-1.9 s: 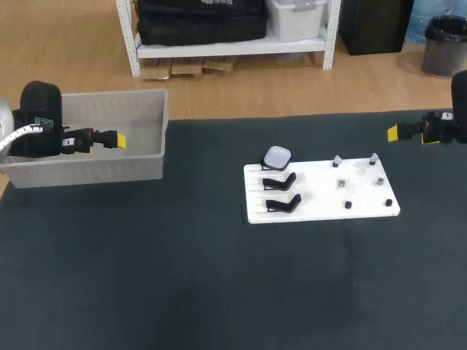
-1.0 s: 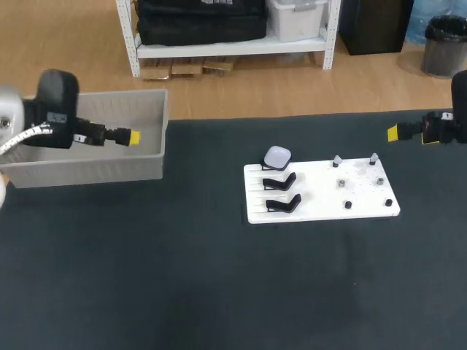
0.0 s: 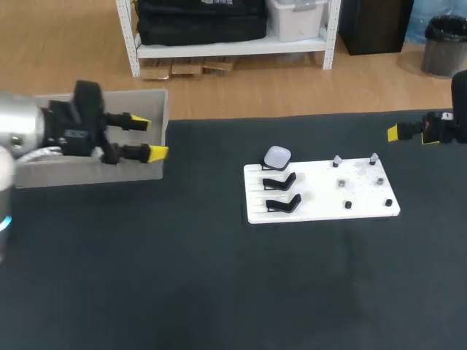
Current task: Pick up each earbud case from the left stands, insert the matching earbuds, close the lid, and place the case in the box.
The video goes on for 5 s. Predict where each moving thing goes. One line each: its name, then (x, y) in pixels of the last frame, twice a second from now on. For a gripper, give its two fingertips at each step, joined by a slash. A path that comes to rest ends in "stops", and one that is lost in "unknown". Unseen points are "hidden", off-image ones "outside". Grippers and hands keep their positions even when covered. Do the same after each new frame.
lavender earbud case: (277, 157) (277, 157) (277, 157) (277, 157) (277, 157) (277, 157) (277, 157) (277, 157) (277, 157) (278, 155) (278, 146)
robot's left gripper: (149, 126)/(163, 150) (202, 131)/(215, 159) (228, 132)/(237, 159) (243, 138)/(250, 167) (251, 136)/(258, 163) (259, 142)/(264, 169) (266, 146)/(270, 171) (273, 151)/(276, 170) (276, 155)/(279, 167) (278, 159)/(279, 166) (278, 159)/(279, 165)

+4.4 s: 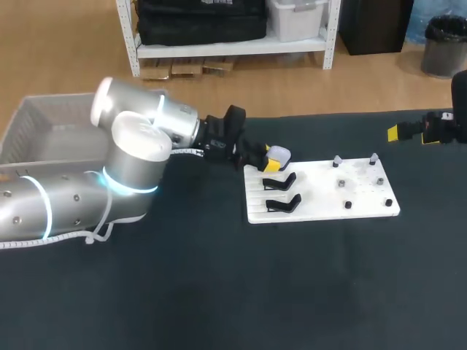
lavender earbud case: (278, 157) (278, 148) (279, 139) (282, 129) (295, 133) (300, 140) (296, 132) (291, 121) (285, 110) (283, 107) (286, 107)
robot's left gripper: (278, 157)/(279, 166) (278, 160)/(279, 166) (275, 145)/(276, 151) (280, 132)/(282, 139) (296, 135)/(297, 143) (300, 142)/(301, 150) (302, 145)/(304, 154) (296, 131)/(298, 138) (289, 113)/(291, 121) (286, 111)/(287, 118) (290, 112)/(292, 119)
robot's right gripper: (392, 137)/(424, 140) (392, 137)/(424, 140) (392, 137)/(424, 140) (348, 153)/(379, 154) (318, 154)/(349, 153) (313, 152)/(343, 151) (317, 144)/(347, 144) (350, 137)/(382, 126) (363, 141)/(399, 127) (369, 159)/(407, 145) (365, 158)/(402, 144)

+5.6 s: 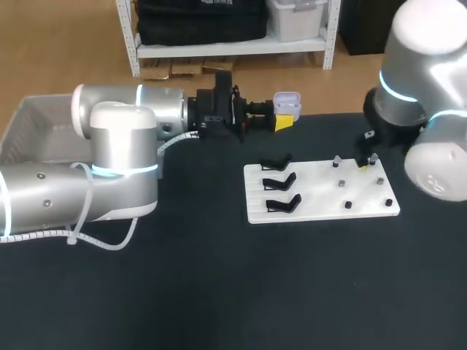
lavender earbud: (374, 158) (374, 158) (374, 158) (375, 156) (377, 146) (379, 135) (374, 125) (359, 119) (346, 119) (319, 104) (300, 98)
robot's right gripper: (367, 167)/(406, 154) (372, 165)/(394, 157) (369, 163)/(388, 157) (370, 164)/(383, 160) (374, 162)/(381, 160) (376, 138)/(384, 136) (378, 133)/(387, 131) (362, 126)/(371, 127) (349, 119)/(357, 122) (315, 107)/(323, 110) (298, 98)/(305, 101)

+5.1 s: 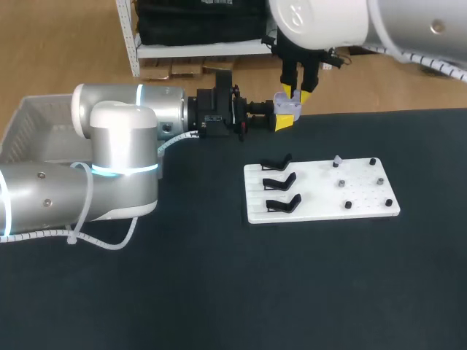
robot's right gripper: (296, 98)/(304, 101) (293, 100)/(301, 103) (293, 102)/(301, 105) (292, 105)/(300, 107) (294, 106)/(301, 108) (291, 105)/(303, 108) (288, 90)/(306, 96) (299, 91)/(345, 103) (315, 100)/(362, 115) (334, 134)/(377, 144) (326, 153)/(364, 158)

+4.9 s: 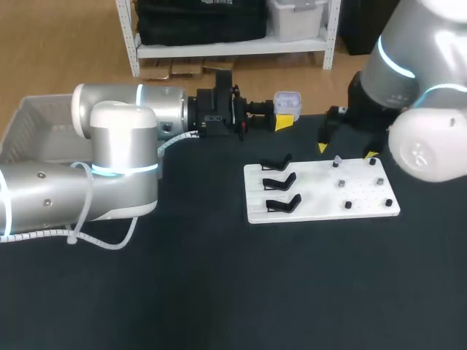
lavender earbud: (337, 160) (337, 160) (337, 160) (337, 160) (337, 160) (337, 160) (343, 137) (340, 113) (327, 87) (308, 90) (294, 93)
robot's right gripper: (326, 149)/(365, 156) (331, 160)/(356, 164) (331, 165)/(349, 169) (329, 164)/(345, 168) (333, 164)/(344, 167) (335, 162)/(342, 164) (341, 148)/(349, 149) (338, 112)/(346, 112) (322, 92)/(330, 92) (298, 95)/(306, 94) (289, 97)/(296, 95)

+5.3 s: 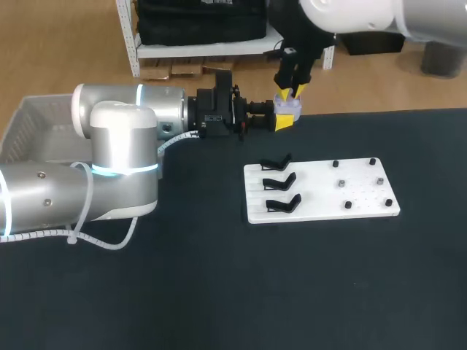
lavender earbud: (290, 94) (288, 97) (286, 100) (284, 102) (283, 104) (283, 104) (283, 104) (283, 104) hidden hidden hidden
robot's left gripper: (291, 111)/(292, 118) (291, 111)/(292, 118) (291, 112)/(292, 118) (290, 112)/(292, 119) (290, 112)/(292, 118) (291, 111)/(292, 118) (291, 111)/(292, 118) (291, 111)/(292, 118) (291, 111)/(292, 118) (291, 112)/(292, 118) (279, 99)/(281, 106)
robot's right gripper: (286, 98)/(292, 96) (282, 101)/(288, 100) (281, 104)/(288, 102) (280, 106)/(287, 104) (280, 105)/(287, 102) (278, 104)/(289, 101) (276, 84)/(290, 81) (282, 79)/(298, 78) (289, 93)/(304, 92) (291, 96)/(306, 96) (310, 68)/(338, 77)

